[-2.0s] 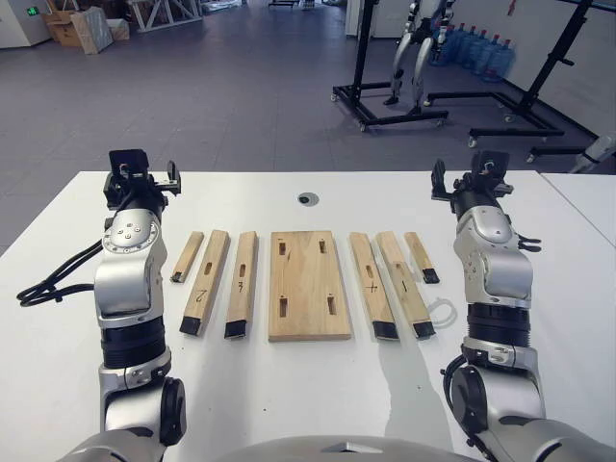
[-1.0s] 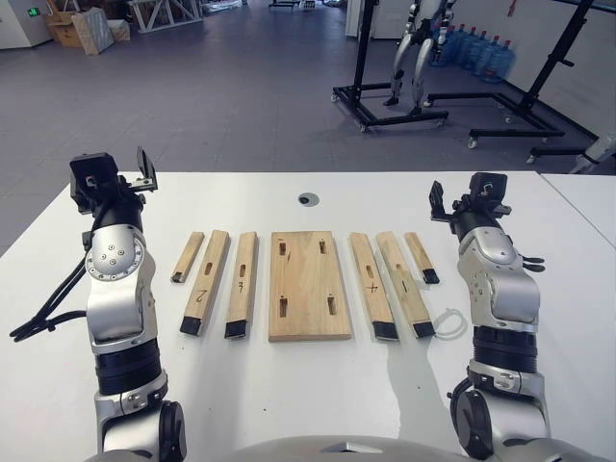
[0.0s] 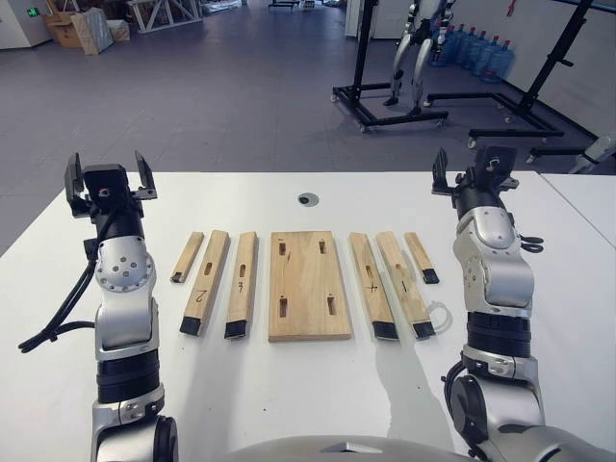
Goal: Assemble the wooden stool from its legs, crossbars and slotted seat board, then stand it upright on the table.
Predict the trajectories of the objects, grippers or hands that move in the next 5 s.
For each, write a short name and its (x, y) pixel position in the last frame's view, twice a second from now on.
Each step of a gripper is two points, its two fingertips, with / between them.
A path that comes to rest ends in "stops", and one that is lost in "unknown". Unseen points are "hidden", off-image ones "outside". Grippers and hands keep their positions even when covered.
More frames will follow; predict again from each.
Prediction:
short wooden crossbar: (421, 257) (421, 257) (421, 257) (385, 220) (349, 184) (313, 147) (293, 180) (290, 178) (288, 178) (282, 181) (173, 222)
left gripper: (76, 152)/(137, 151) (106, 202)/(161, 189) (112, 201)/(167, 190) (174, 187)/(216, 177) (237, 172)/(265, 165) (299, 158)/(314, 152) (296, 144)/(313, 136) (294, 149)/(307, 142) (295, 160)/(306, 158) (282, 158)/(292, 156) (166, 202)/(180, 200)
right gripper: (442, 148)/(496, 158) (416, 248)/(459, 242) (405, 261)/(440, 255) (375, 229)/(403, 223) (344, 198)/(367, 190) (314, 167)/(330, 158) (295, 195)/(310, 184) (292, 195)/(307, 184) (291, 195)/(305, 183) (284, 218)/(308, 199) (343, 226)/(365, 214)

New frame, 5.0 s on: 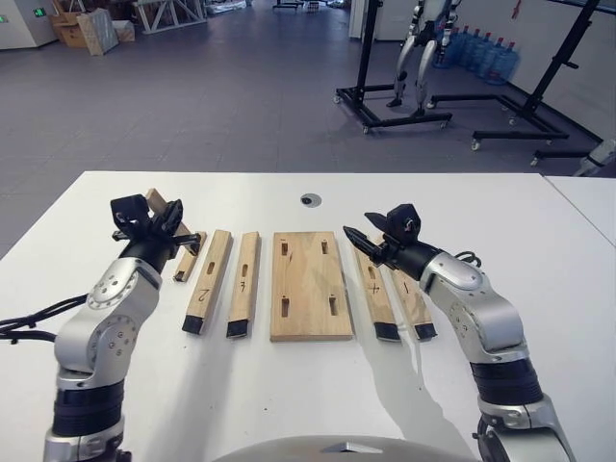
short wooden crossbar: (173, 222) (183, 232) (191, 241) (195, 246) (199, 250) (203, 251) stops
left gripper: (166, 202)/(180, 200) (176, 212)/(190, 210) (184, 222)/(199, 220) (188, 228)/(202, 226) (191, 229)/(206, 227) (187, 215)/(207, 214) (183, 200)/(209, 201) (184, 132)/(214, 136) (195, 140)/(224, 144) (186, 145)/(216, 149) (167, 207)/(196, 233)
right gripper: (343, 226)/(365, 214) (337, 226)/(359, 213) (333, 225)/(354, 212) (333, 225)/(354, 212) (332, 226)/(353, 213) (331, 225)/(352, 212) (329, 224)/(351, 212) (328, 223)/(350, 211) (328, 223)/(349, 211) (329, 218)/(351, 205) (352, 217)/(375, 207)

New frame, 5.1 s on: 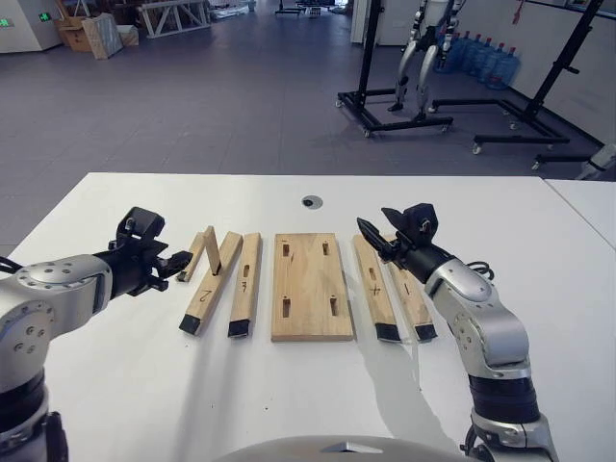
short wooden crossbar: (208, 252) (208, 252) (208, 252) (208, 252) (223, 220) (242, 180) (261, 140) (268, 138) (272, 145) stops
wooden leg marked 2: (208, 284) (208, 284) (208, 284) (208, 284) (238, 252) (276, 212) (314, 172) (323, 171) (325, 179) stops
left gripper: (164, 222)/(192, 254) (186, 287)/(209, 306) (191, 293)/(222, 302) (194, 295)/(218, 301) (223, 271)/(243, 275) (260, 240)/(275, 242) (296, 209)/(308, 209) (305, 208)/(317, 208) (308, 214)/(319, 215) stops
right gripper: (357, 218)/(381, 208) (349, 219)/(372, 209) (346, 218)/(369, 207) (344, 218)/(367, 207) (346, 187)/(361, 188) (349, 149)/(353, 164) (352, 112)/(345, 140) (345, 110)/(336, 144) (336, 117)/(327, 155) (324, 111)/(308, 147) (318, 123)/(308, 143)

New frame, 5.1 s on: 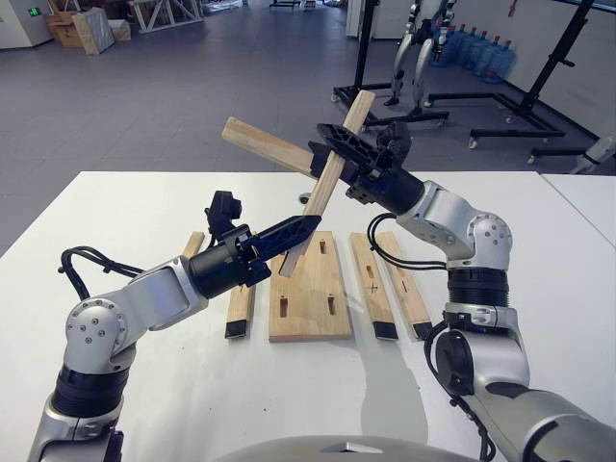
short wooden crossbar: (273, 149) (278, 149) (299, 162) (304, 176) (304, 191) (301, 208) (296, 213) (294, 211) (290, 215) (292, 204) (295, 197)
wooden leg marked 2: (327, 182) (330, 182) (347, 181) (348, 184) (347, 193) (345, 206) (339, 210) (337, 209) (335, 212) (338, 204) (341, 201)
slotted wooden seat board: (307, 286) (307, 286) (307, 286) (307, 286) (307, 286) (307, 286) (307, 286) (307, 286) (298, 298) (290, 308) (290, 308)
left gripper: (310, 217)/(321, 218) (310, 218)/(321, 220) (271, 210)/(286, 210) (251, 241)/(274, 242) (245, 255)/(271, 257) (249, 259)/(274, 261) (253, 262)/(278, 264) stops
right gripper: (317, 125)/(308, 142) (321, 126)/(314, 142) (333, 144)/(332, 149) (325, 165)/(331, 157) (321, 187)/(328, 171) (318, 209)/(322, 188) (312, 216)/(315, 193) (310, 216)/(313, 192) (309, 216)/(311, 194) (312, 199)/(316, 183) (314, 191)/(320, 178)

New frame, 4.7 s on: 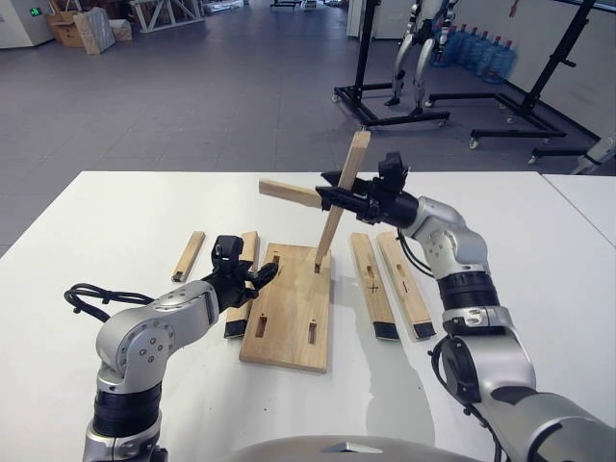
short wooden crossbar: (295, 194) (295, 198) (291, 212) (288, 221) (285, 223) (287, 223) stops
wooden leg marked 2: (343, 197) (339, 203) (335, 212) (331, 218) (327, 223) (329, 224) (333, 226) stops
slotted wooden seat board: (290, 308) (290, 308) (290, 308) (287, 308) (279, 310) stops
left gripper: (253, 262)/(277, 265) (256, 263)/(280, 266) (257, 264)/(282, 267) (257, 265)/(282, 268) (257, 265)/(282, 268) (256, 264)/(281, 267) (255, 263)/(280, 266) (242, 256)/(267, 258) (176, 231)/(202, 238) (169, 227)/(195, 234) (171, 226)/(197, 232)
right gripper: (316, 189)/(321, 174) (313, 193)/(319, 180) (309, 207)/(313, 192) (305, 218)/(309, 201) (302, 224)/(306, 208) (309, 234)/(314, 214) (319, 245)/(326, 221) (369, 237)/(385, 215) (395, 278)/(425, 267) (398, 299)/(429, 289) (401, 300)/(426, 295)

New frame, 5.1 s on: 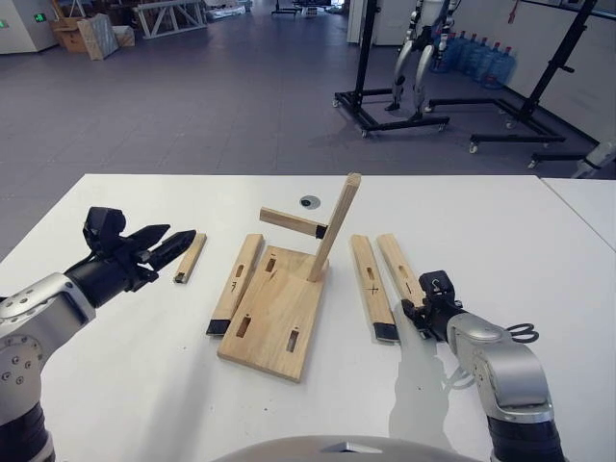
wooden leg marked 1: (405, 284) (453, 193) (312, 64) (311, 76) (292, 85) (272, 93) (271, 97) (268, 105) (244, 120) (201, 140) (186, 154)
left gripper: (170, 225)/(196, 231) (175, 160)/(191, 158) (246, 0)/(260, 0) (256, 0)/(258, 22) (260, 0)/(267, 20) (265, 0)/(276, 15) (276, 2)/(281, 28) (278, 19)/(280, 47) (264, 62)/(261, 80) (229, 106)/(218, 113) (213, 124)/(199, 126)
right gripper: (402, 300)/(425, 295) (446, 217)/(470, 214) (313, 98)/(332, 88) (313, 109)/(331, 103) (298, 123)/(317, 115) (284, 136)/(302, 126) (284, 144)/(303, 133) (284, 156)/(300, 144) (331, 186)/(331, 163) (348, 246)/(344, 205) (277, 319)/(294, 261)

